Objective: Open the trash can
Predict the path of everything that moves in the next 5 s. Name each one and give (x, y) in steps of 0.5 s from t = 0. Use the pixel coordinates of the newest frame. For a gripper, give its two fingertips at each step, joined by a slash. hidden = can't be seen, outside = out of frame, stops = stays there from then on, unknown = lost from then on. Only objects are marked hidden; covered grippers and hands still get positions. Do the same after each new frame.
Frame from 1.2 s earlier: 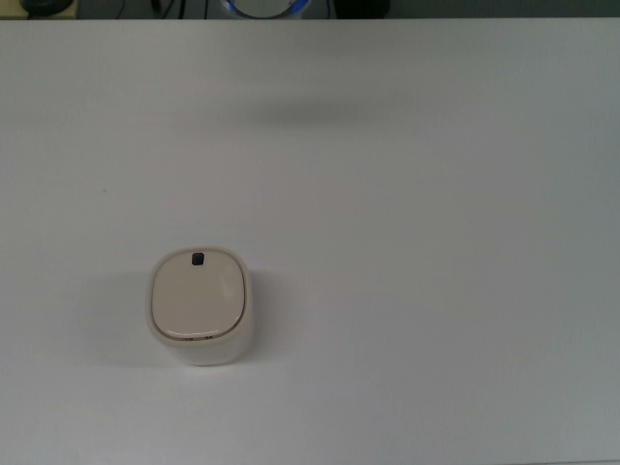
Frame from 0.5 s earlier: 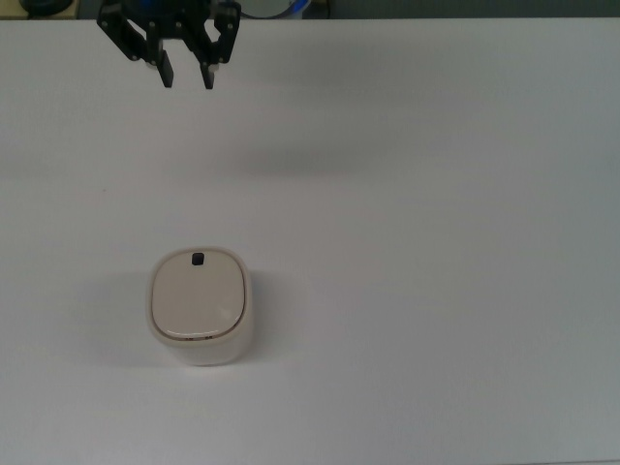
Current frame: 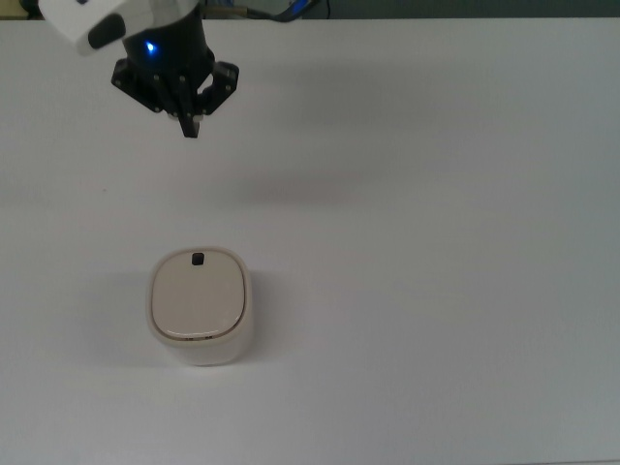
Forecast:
beige trash can lid: (198, 294) (198, 294) (198, 294) (198, 294) (198, 294) (198, 294) (198, 295) (198, 295) (196, 297) (192, 306) (192, 314)
gripper: (192, 132)/(193, 132) (205, 206)/(206, 206) (204, 257)/(205, 258) (200, 262)/(201, 262) (194, 263)/(194, 263) (195, 266)/(196, 266) (204, 268)/(205, 268) (204, 268)/(205, 269) (205, 259)/(209, 259) (168, 181)/(213, 191) (137, 88)/(213, 101)

